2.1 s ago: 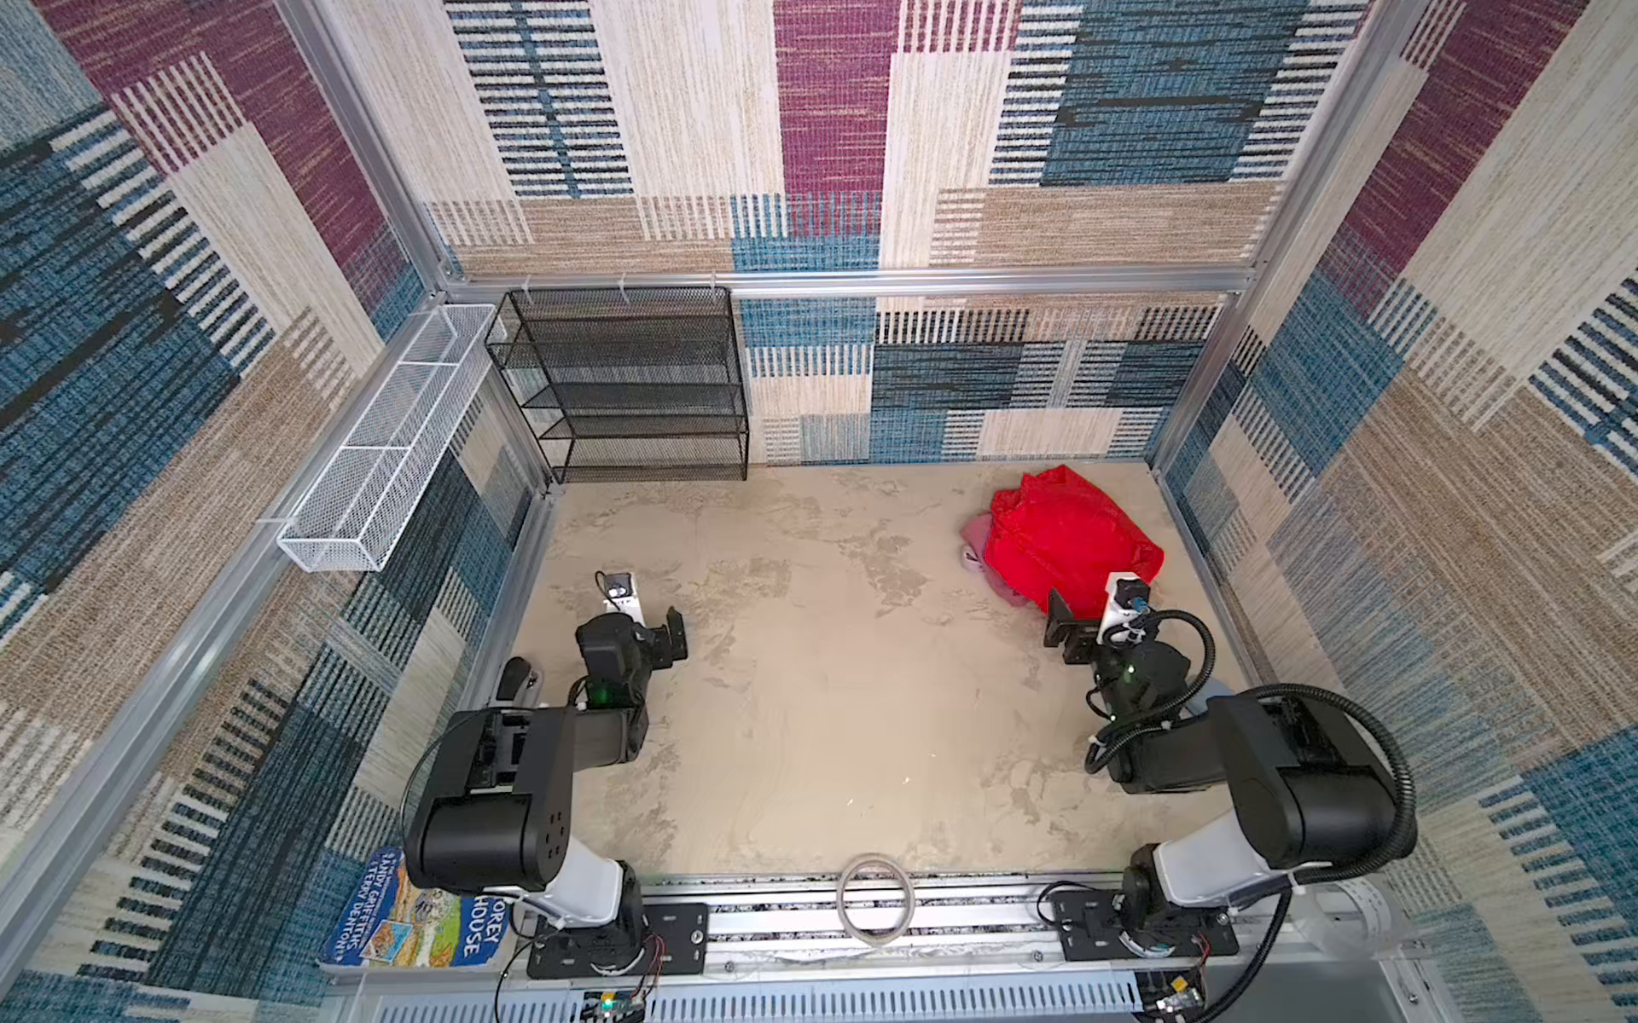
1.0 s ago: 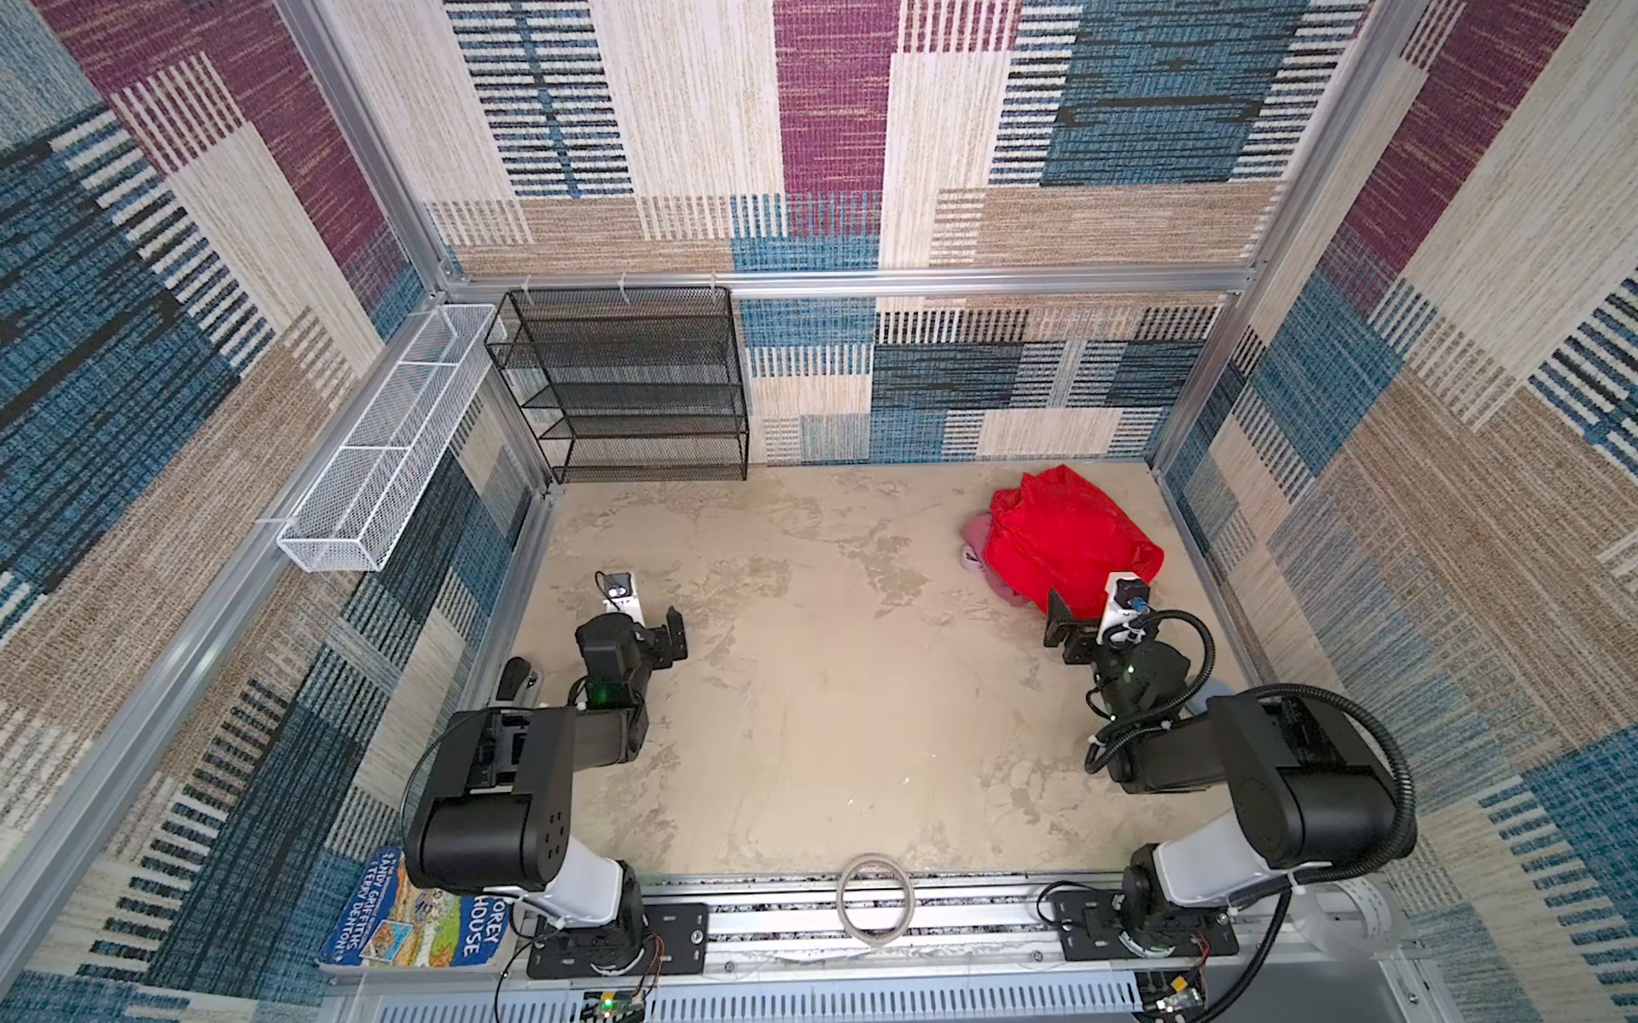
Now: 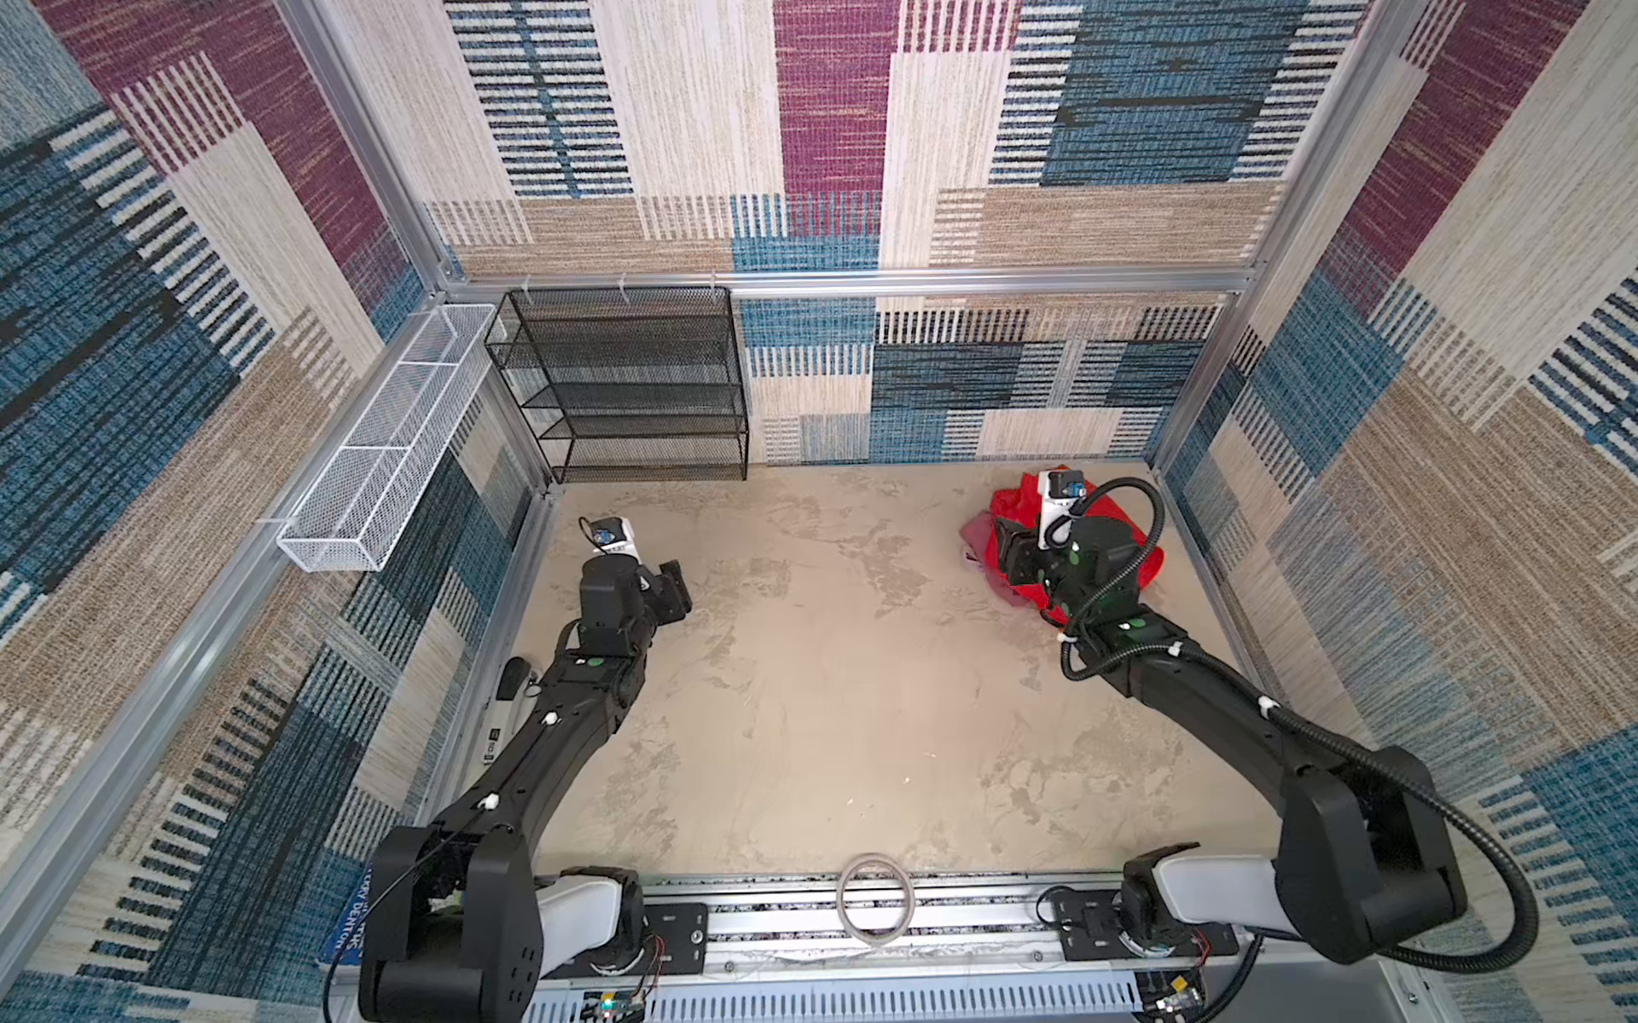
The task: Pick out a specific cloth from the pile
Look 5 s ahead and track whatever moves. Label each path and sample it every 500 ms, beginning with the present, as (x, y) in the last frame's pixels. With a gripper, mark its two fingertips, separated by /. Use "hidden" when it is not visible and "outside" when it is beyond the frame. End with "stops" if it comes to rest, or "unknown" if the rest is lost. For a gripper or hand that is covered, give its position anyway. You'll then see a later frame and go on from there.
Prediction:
light pink cloth: (1008, 550) hidden hidden hidden hidden (1005, 543) (1005, 527) (1013, 515) (998, 494) (969, 481) (903, 500)
robot's left gripper: (633, 577)/(676, 565) (664, 603)/(703, 592) (670, 603)/(708, 591) (670, 603)/(707, 591) (670, 599)/(706, 587) (669, 592)/(705, 580) (668, 585)/(704, 573) (667, 581)/(704, 569) (665, 572)/(702, 561) (655, 551)/(693, 539) (635, 559)/(677, 546)
robot's right gripper: (997, 521)/(1035, 518) (950, 555)/(972, 554) (953, 554)/(973, 552) (957, 551)/(971, 549) (968, 544)/(970, 544) (1001, 497)/(1003, 497) (1025, 450)/(1027, 450) (1042, 401)/(1044, 401) (1053, 336)/(1055, 336) (1026, 270)/(1028, 270) (916, 296)/(917, 295)

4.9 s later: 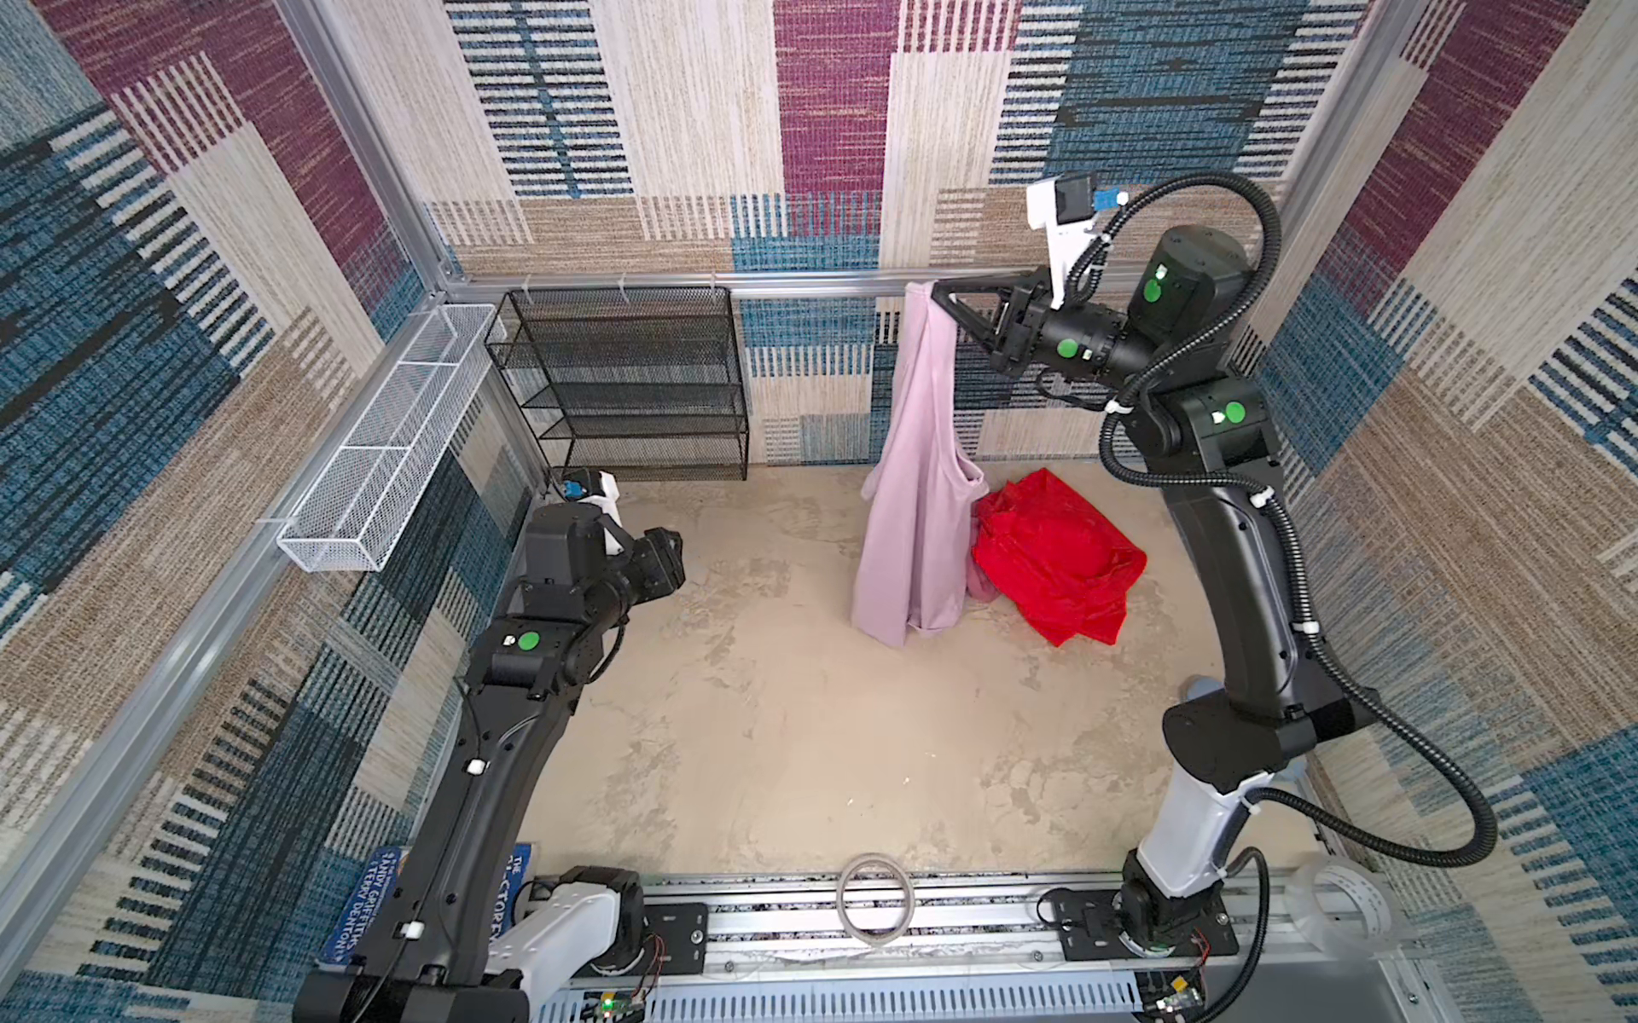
light pink cloth: (916, 494) (817, 545) (746, 597) (749, 649) (753, 665) (743, 664) (734, 660) (732, 657) (736, 650) (754, 645) (737, 649)
robot's left gripper: (638, 551)/(679, 538) (612, 592)/(658, 579) (593, 610)/(642, 598) (587, 622)/(638, 610) (645, 645)/(690, 637) (766, 685)/(803, 692) (809, 718)/(848, 729) (829, 722)/(833, 723) (851, 659)/(853, 659) (767, 611)/(769, 611) (673, 632)/(675, 631)
robot's right gripper: (936, 289)/(937, 288) (807, 336)/(808, 335) (694, 415)/(695, 414) (634, 530)/(644, 521) (706, 557)/(735, 540) (882, 546)/(914, 541) (922, 550)/(956, 547) (930, 546)/(964, 543) (935, 538)/(970, 537) stops

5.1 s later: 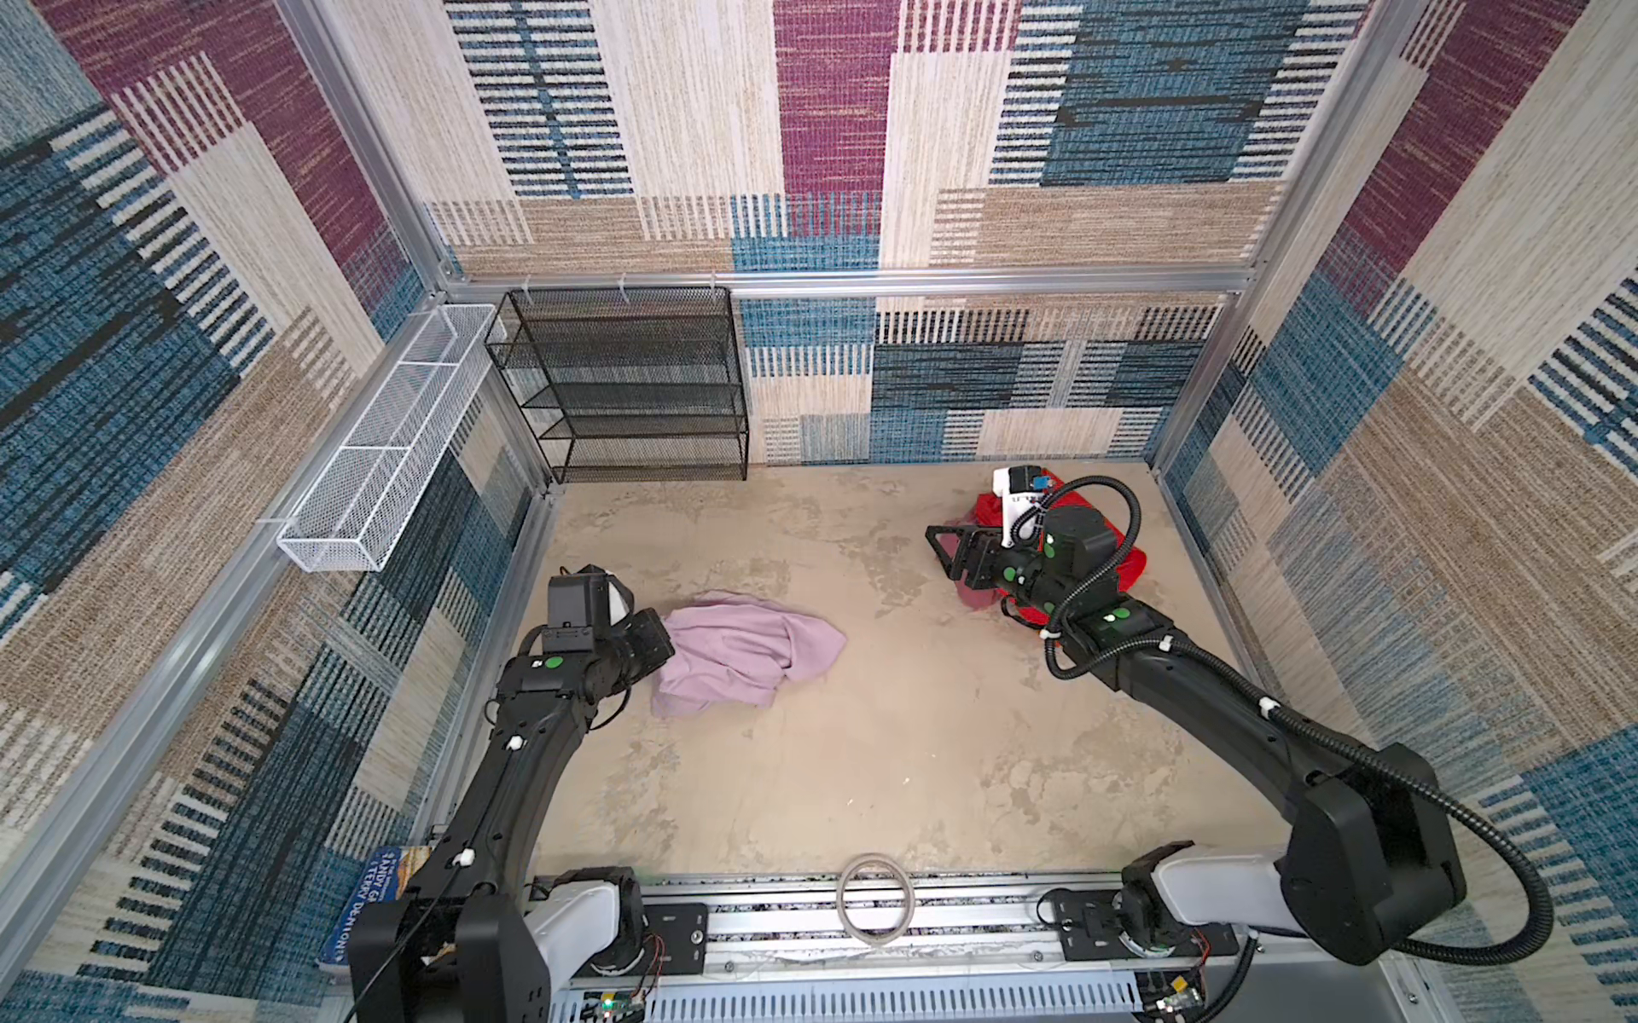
light pink cloth: (734, 650) (727, 657) (727, 657) (727, 657) (727, 657) (724, 658) (705, 662) stops
robot's left gripper: (665, 640)/(666, 639) (630, 649)/(660, 626) (755, 638)/(789, 632) (808, 647)/(846, 646) (820, 647)/(838, 648) (828, 628)/(830, 628) (728, 616)/(730, 615) (677, 683)/(679, 681) (663, 654)/(692, 636) (707, 670)/(736, 661) (720, 665)/(745, 657)
robot's right gripper: (928, 531)/(962, 531) (928, 531)/(962, 531) (928, 538)/(962, 538) (947, 543)/(982, 545) (959, 542)/(994, 546) (963, 543)/(997, 547) (957, 541)/(991, 546) (956, 533)/(989, 539) (959, 533)/(992, 538) (956, 535)/(989, 541) (970, 537)/(1004, 544)

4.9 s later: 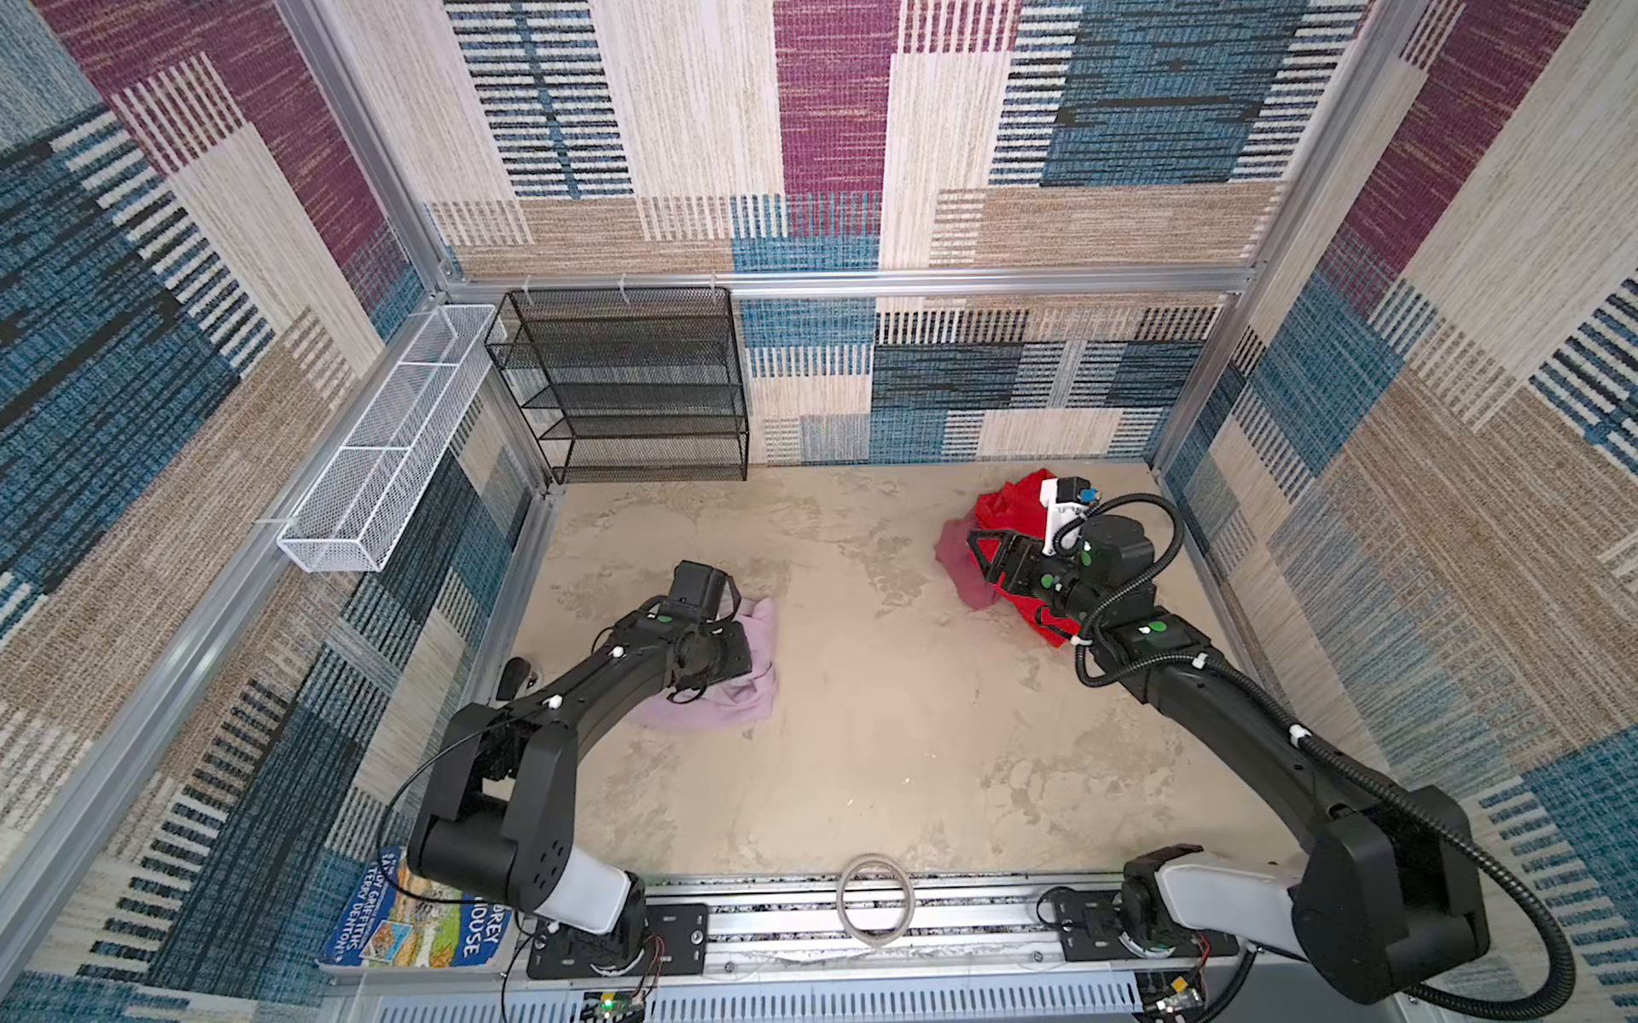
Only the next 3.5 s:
light pink cloth: (701, 665) (669, 633) (637, 593) (630, 575) stops
robot's left gripper: (721, 666)/(746, 658) (691, 632)/(712, 620) (651, 585)/(671, 572) (642, 550)/(662, 536) (676, 568)/(716, 556) (613, 627)/(663, 614) stops
robot's right gripper: (970, 536)/(1004, 543) (974, 536)/(1009, 545) (969, 526)/(1003, 534) (967, 518)/(1002, 526) (1011, 530)/(1064, 535) (1079, 588)/(1150, 603) (1085, 599)/(1156, 616) (1070, 597)/(1140, 608)

